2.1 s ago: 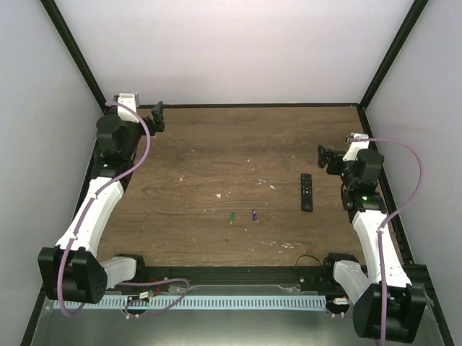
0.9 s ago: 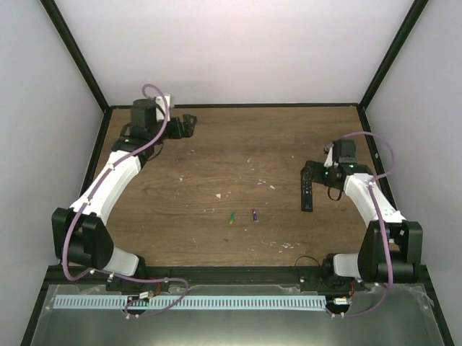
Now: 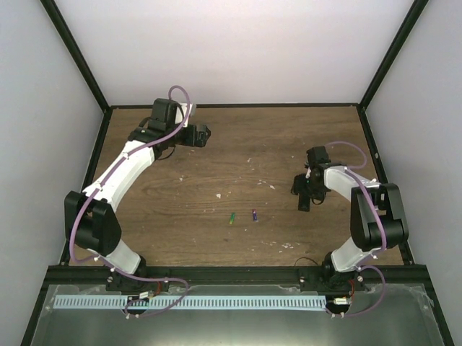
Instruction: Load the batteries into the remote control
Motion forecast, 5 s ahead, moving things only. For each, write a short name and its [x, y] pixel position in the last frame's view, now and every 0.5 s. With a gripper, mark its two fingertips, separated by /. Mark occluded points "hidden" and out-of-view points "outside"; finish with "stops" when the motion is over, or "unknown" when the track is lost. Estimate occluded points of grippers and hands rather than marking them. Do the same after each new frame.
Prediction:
black remote control: [305, 192] [295, 190] [269, 174] [265, 172] [265, 170] [264, 169] [260, 168] [252, 165] [240, 162] [234, 161] [233, 161]
robot's left gripper: [187, 130]/[210, 133] [189, 130]/[211, 132] [188, 135]/[208, 133] [188, 131]/[207, 130] [188, 131]/[207, 130] [188, 131]/[207, 130] [190, 132]/[208, 130] [205, 135]/[220, 134] [216, 141]/[229, 139] [227, 147]/[233, 146] [229, 145]/[231, 145]
robot's right gripper: [293, 191]/[310, 195] [291, 190]/[300, 191] [266, 175]/[274, 174] [262, 173]/[270, 172] [262, 169]/[269, 168] [261, 170]/[269, 169] [257, 169]/[265, 168] [247, 167]/[254, 165] [237, 161]/[244, 159] [229, 164]/[236, 161] [229, 163]/[237, 160]

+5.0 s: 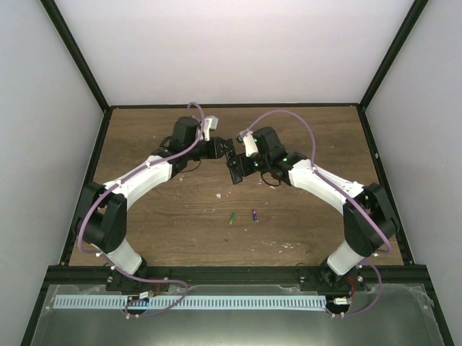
black remote control: [233, 161] [228, 162] [226, 168] [225, 169] [224, 166] [224, 166] [226, 163] [231, 157] [233, 148] [228, 143] [223, 142]
robot's left gripper: [229, 145]/[231, 145] [224, 142]/[226, 143] [227, 153]/[227, 154] [226, 152]/[226, 154] [223, 148]/[223, 149] [223, 149]/[223, 150] [223, 148]/[222, 152] [201, 126]/[211, 135] [183, 121]/[198, 112] [187, 136]/[197, 123] [194, 137]/[203, 126]
robot's right gripper: [229, 163]/[237, 160] [228, 176]/[244, 164] [225, 185]/[232, 173] [224, 185]/[227, 178] [227, 182]/[229, 178] [226, 181]/[228, 177] [226, 180]/[226, 178] [238, 168]/[240, 167] [242, 158]/[244, 156] [238, 146]/[240, 144] [235, 143]/[237, 141]

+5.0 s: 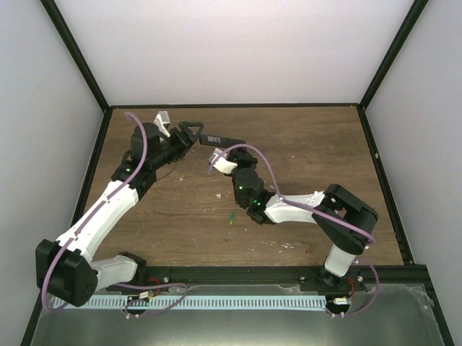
black remote control: [222, 142] [219, 144] [219, 142] [220, 140] [214, 151] [216, 159] [216, 162] stops
black battery cover: [235, 143] [232, 145] [233, 143] [234, 141] [227, 157] [228, 167] [227, 171] stops
robot's left gripper: [194, 137]/[203, 126] [202, 137]/[208, 130] [206, 133]/[207, 131] [204, 130]/[204, 129] [203, 138]/[204, 137] [207, 145]/[207, 145] [207, 146]/[207, 146] stops
robot's right gripper: [235, 143]/[236, 141] [231, 143]/[233, 142] [234, 141]/[236, 139] [226, 150]/[247, 130] [233, 171]/[251, 145] [230, 183]/[241, 159] [231, 184]/[239, 164] [227, 179]/[235, 159] [224, 178]/[231, 161] stops

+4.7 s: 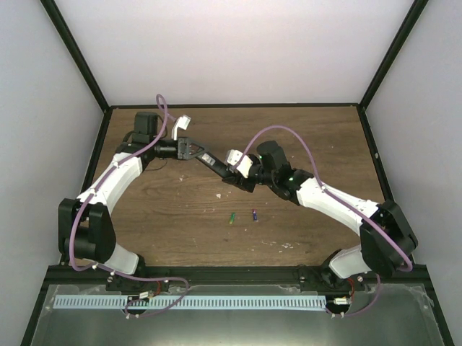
black remote control: [216, 165] [216, 165] [217, 164] [218, 162] [216, 162] [213, 156] [203, 152] [195, 153] stops
black battery cover: [227, 173] [228, 173] [228, 172] [229, 171] [230, 173] [236, 193] [240, 205] stops
robot's left gripper: [207, 149]/[208, 149] [207, 149]/[208, 149] [208, 147]/[209, 147] [208, 146]/[209, 146] [207, 147]/[208, 146] [202, 138]/[203, 138] [197, 136]/[198, 136] [183, 139]/[185, 138] stops
robot's right gripper: [224, 178]/[230, 163] [224, 178]/[229, 165] [227, 175]/[231, 165] [227, 174]/[232, 164] [227, 176]/[232, 165] [236, 189]/[240, 179] [236, 193]/[243, 179] [237, 212]/[243, 199] [239, 215]/[245, 201] stops

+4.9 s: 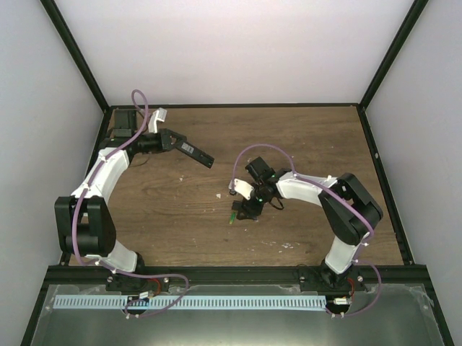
black remote control: [195, 153] [195, 153] [195, 153] [196, 153] [196, 153] [197, 153] [198, 175] [197, 190] stops
black battery cover: [240, 207] [243, 205] [245, 199] [249, 191] [250, 191] [250, 192] [252, 192] hidden hidden hidden hidden
robot's left gripper: [184, 139]/[185, 139] [185, 140]/[186, 139] [185, 139]/[186, 138] [185, 139]/[186, 138] [185, 139]/[186, 138] [186, 138]/[187, 138] [187, 169]/[188, 169] [185, 175]/[186, 175] [185, 178]/[186, 178] stops
robot's right gripper: [239, 216]/[244, 201] [239, 214]/[244, 201] [244, 202]/[245, 200] [249, 196]/[250, 195] [249, 197]/[252, 196] [252, 194]/[261, 188] [255, 190]/[263, 184] [241, 205]/[250, 202] [234, 215]/[244, 214] [227, 218]/[237, 215] [230, 219]/[235, 217]

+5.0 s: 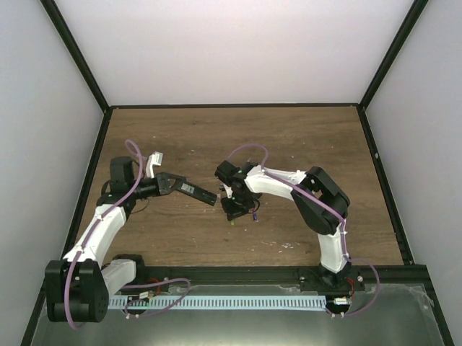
black remote control: [196, 192] [197, 193] [209, 192] [214, 180] [215, 180] [215, 181] [214, 181] [214, 182] [215, 185] [216, 187] [217, 188]
green battery: [232, 219] [241, 214] [231, 174] [227, 180] [229, 182] [229, 184] [228, 187] [228, 189] [227, 190] [227, 193] [227, 195]
robot's left gripper: [185, 179]/[186, 179] [186, 179]/[187, 179] [198, 176]/[199, 176] [203, 164]/[204, 164] [204, 165]/[205, 164] [205, 166]/[205, 165] [205, 166]/[205, 166] [204, 166]/[205, 166] [205, 168]/[205, 167] stops
robot's right gripper: [230, 219]/[234, 217] [241, 213]/[242, 212] [230, 174]/[230, 173] [227, 182]/[227, 181] [227, 181]/[227, 180] [228, 185]/[228, 183] [228, 187]/[228, 184] [227, 190]/[230, 182] [228, 184]/[236, 166] [221, 179]/[231, 168] [220, 186]/[227, 182]

